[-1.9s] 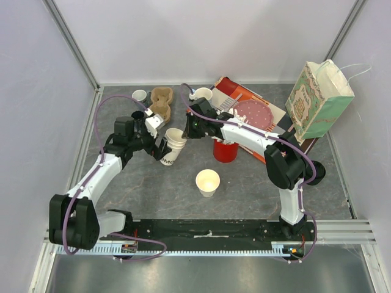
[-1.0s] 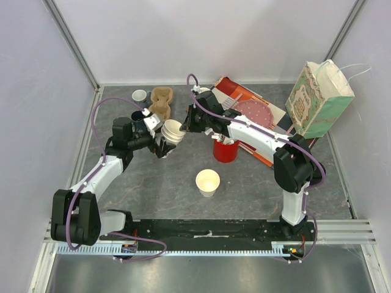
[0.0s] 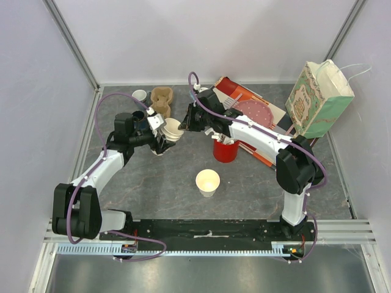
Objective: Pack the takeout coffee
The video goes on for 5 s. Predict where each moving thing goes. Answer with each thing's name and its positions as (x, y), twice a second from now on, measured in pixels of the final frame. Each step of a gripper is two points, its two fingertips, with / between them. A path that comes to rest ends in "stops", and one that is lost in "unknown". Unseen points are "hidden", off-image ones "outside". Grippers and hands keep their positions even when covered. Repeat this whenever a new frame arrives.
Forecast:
stack of white paper cups: (167, 138) (167, 143) (167, 150) (168, 151) (168, 151) (166, 150) (166, 148) (166, 147) (166, 151) stops
white paper cup: (169, 134) (170, 139) (171, 145) (171, 146) (171, 146) (170, 146) (170, 144) (170, 143) (170, 147) stops
robot's left gripper: (167, 129)/(175, 143) (169, 137)/(175, 151) (169, 140)/(175, 153) (170, 142)/(175, 155) (169, 142)/(175, 154) (170, 141)/(175, 154) (170, 140)/(175, 154) (171, 139)/(176, 153) (171, 146)/(175, 159) stops
robot's right gripper: (181, 127)/(181, 127) (179, 123)/(189, 123) (171, 127)/(179, 122) (168, 139)/(174, 134) (168, 139)/(168, 139) (172, 138)/(172, 138) (174, 137)/(174, 137) (177, 134)/(177, 134) (179, 116)/(188, 112) (173, 131)/(179, 129) (171, 140)/(175, 139)

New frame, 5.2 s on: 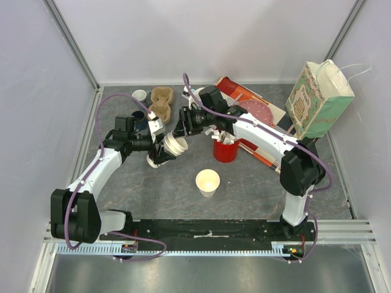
robot's right gripper: (172, 137)/(179, 135) (171, 138)/(177, 136) (172, 140)/(172, 140) (176, 137)/(176, 137) (195, 117)/(195, 117) (180, 131)/(185, 129) (176, 138)/(180, 136) (175, 137)/(180, 136) (173, 137)/(178, 135) (173, 140)/(173, 140) (180, 134)/(180, 134)

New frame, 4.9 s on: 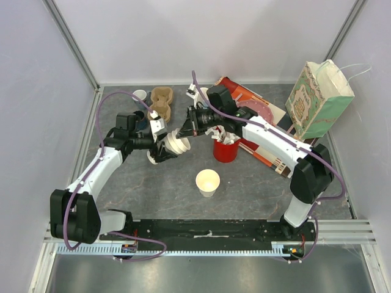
stack of white paper cups: (167, 147) (166, 149) (166, 149) (166, 148) (166, 148) (166, 147) (167, 147) (168, 143) (169, 142) (167, 145) (161, 139)
white paper cup: (172, 144) (172, 146) (171, 146) (171, 144) (171, 144) (172, 143) (173, 143) (176, 139) (181, 135) (190, 121) (190, 117)
robot's left gripper: (173, 140)/(177, 155) (172, 142)/(176, 156) (172, 142)/(176, 156) (173, 140)/(176, 154) (172, 141)/(176, 155) (172, 141)/(176, 155) (173, 141)/(176, 155) (176, 135)/(179, 150) (177, 133)/(180, 148) (172, 138)/(175, 153) (172, 140)/(176, 154)
robot's right gripper: (179, 135)/(179, 135) (189, 117)/(190, 117) (174, 136)/(177, 134) (179, 134)/(179, 134) (186, 119)/(191, 117) (172, 145)/(176, 143) (173, 144)/(173, 144) (177, 139)/(177, 139) (180, 137)/(180, 137) (202, 111)/(202, 111) (203, 105)/(203, 105)

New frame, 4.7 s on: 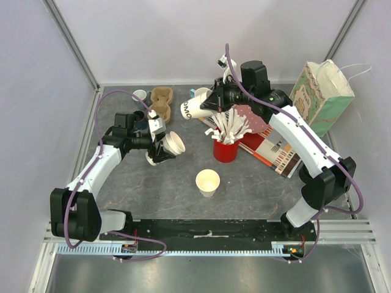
stack of white paper cups: (166, 148) (156, 130) (145, 110) (135, 98) (141, 103) (151, 116) (160, 127) (160, 128) (160, 128) (164, 123) (175, 125)
white paper cup: (197, 106) (183, 127) (174, 152) (176, 176) stops
robot's left gripper: (172, 142)/(176, 155) (169, 130)/(175, 142) (136, 94)/(150, 101) (133, 87)/(148, 94) (139, 91)/(152, 99) (157, 106)/(164, 119) (166, 118)/(170, 133) (167, 120)/(170, 135) (167, 120)/(170, 135) (163, 115)/(170, 132) (144, 114)/(159, 126)
robot's right gripper: (202, 106)/(202, 106) (203, 102)/(203, 102) (178, 163)/(178, 163) (176, 185)/(176, 185) (174, 191)/(175, 174) (190, 112)/(200, 90) (161, 120)/(171, 107) (158, 121)/(163, 114) (157, 128)/(161, 123) (160, 125)/(160, 125) (173, 127)/(173, 127)

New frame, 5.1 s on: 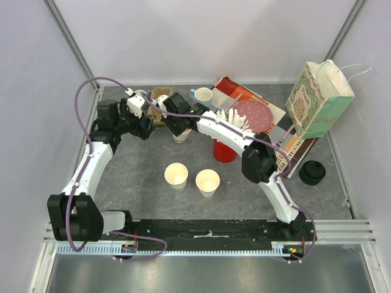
black cup lid: (313, 171) (313, 171) (313, 171) (313, 171) (313, 171) (313, 171) (312, 170) (311, 169) (311, 166) (303, 160) (272, 167)
black cup lid: (313, 172) (313, 172) (313, 172) (313, 172) (313, 172) (313, 172) (312, 171) (310, 171) (310, 167) (302, 161) (272, 168)
robot's left gripper: (138, 116)/(154, 127) (135, 118)/(151, 128) (135, 116)/(151, 126) (140, 120)/(155, 131) (143, 121)/(157, 132) (144, 126)/(158, 135) (146, 128)/(158, 137) stops
robot's right gripper: (174, 132)/(174, 132) (170, 139)/(178, 130) (162, 123)/(177, 108) (225, 96)/(246, 90) (321, 142)/(331, 151) (316, 154)/(327, 171) (309, 160)/(322, 176) (307, 162)/(320, 178) (311, 154)/(324, 169) (302, 152)/(317, 165) (267, 156)/(285, 164)

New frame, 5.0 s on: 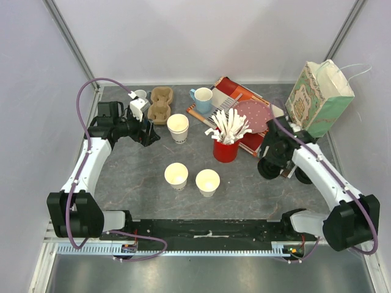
black cup lid: (269, 168) (243, 190) (239, 192) (239, 192) (239, 192) (239, 192) (239, 192) (239, 192) (238, 191) (232, 180) (213, 172)
black cup lid: (269, 169) (243, 191) (239, 192) stops
robot's right gripper: (262, 159)/(280, 167) (234, 184)/(254, 185) (229, 184)/(250, 185) (233, 173)/(253, 169) (235, 182)/(241, 163) (243, 190)/(242, 177) (240, 186)/(238, 177) (238, 186)/(236, 180) (236, 181)/(236, 181) (236, 167)/(236, 167) (213, 162)/(213, 162)

